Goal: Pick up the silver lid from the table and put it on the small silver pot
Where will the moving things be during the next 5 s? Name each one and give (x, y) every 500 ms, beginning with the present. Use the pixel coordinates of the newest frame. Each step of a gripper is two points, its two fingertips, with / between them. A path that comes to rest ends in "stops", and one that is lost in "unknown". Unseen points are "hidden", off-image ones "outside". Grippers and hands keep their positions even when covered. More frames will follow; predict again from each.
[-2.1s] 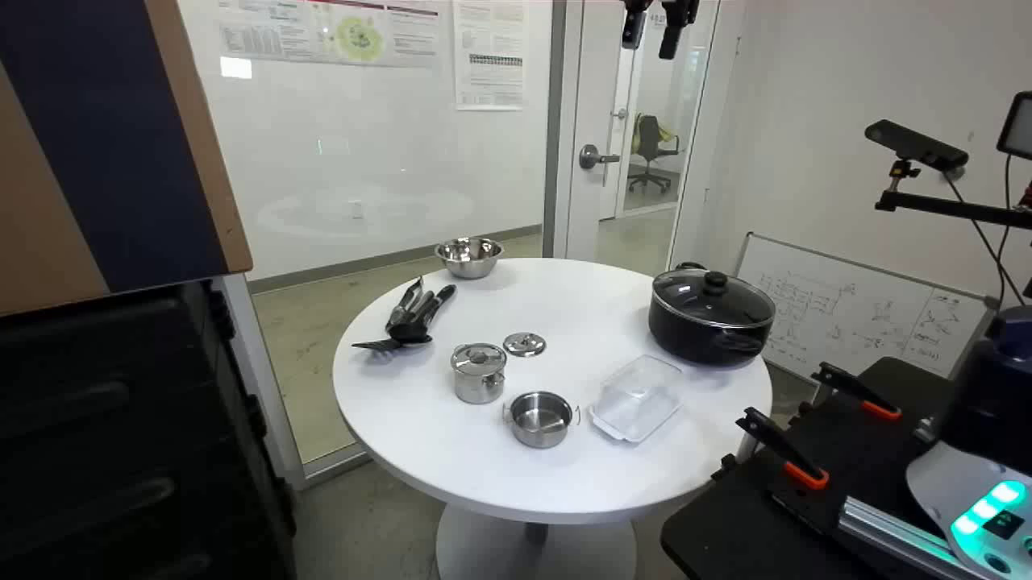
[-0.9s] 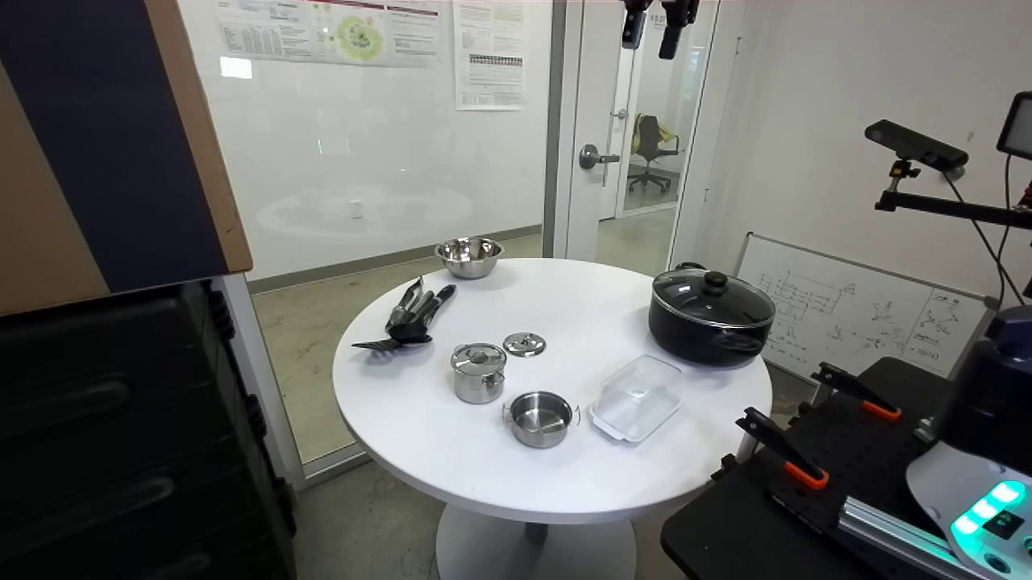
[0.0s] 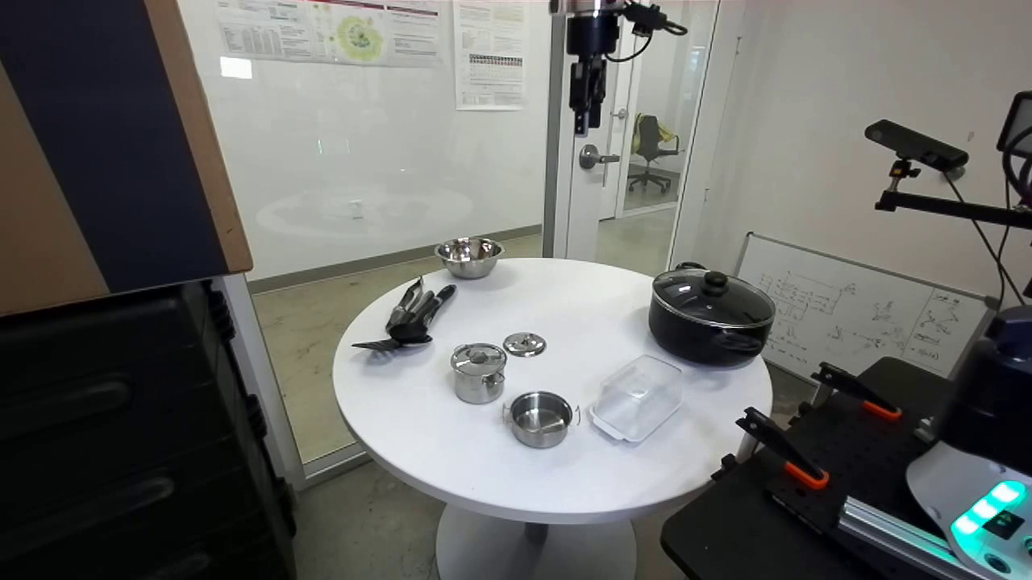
gripper: (594, 128)/(582, 138) (580, 188)/(571, 203) (579, 194)/(568, 211) (570, 224)/(555, 243) (575, 273)/(554, 293) (571, 284)/(548, 304) (572, 300)/(551, 320) (561, 307)/(539, 327) (548, 316)/(526, 337) (541, 321)/(520, 343) (537, 326)/(519, 344)

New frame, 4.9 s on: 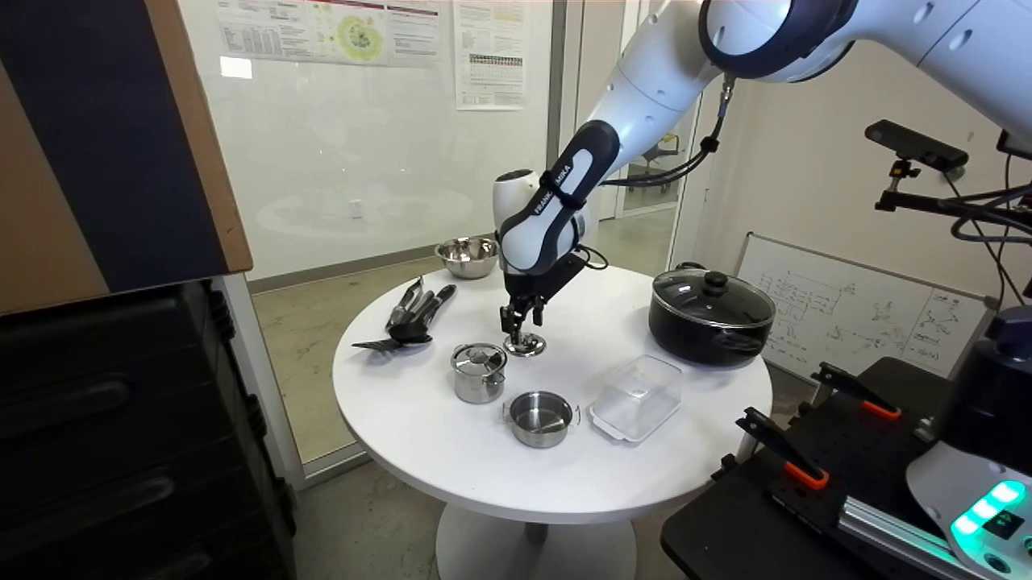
small silver lid: (524, 343) (525, 342) (524, 340) (523, 330) (531, 338) (544, 356) (552, 374) (551, 387) (549, 394) (547, 401) (545, 407)
gripper: (538, 325)/(519, 344) (531, 333)/(523, 340) (528, 333)/(523, 337) (523, 324)/(519, 328) (538, 326)/(536, 330) (548, 346)/(550, 352) (548, 364)/(551, 370) (545, 381)/(549, 387) (545, 387)/(551, 393) (541, 391)/(547, 397) (539, 396)/(545, 402)

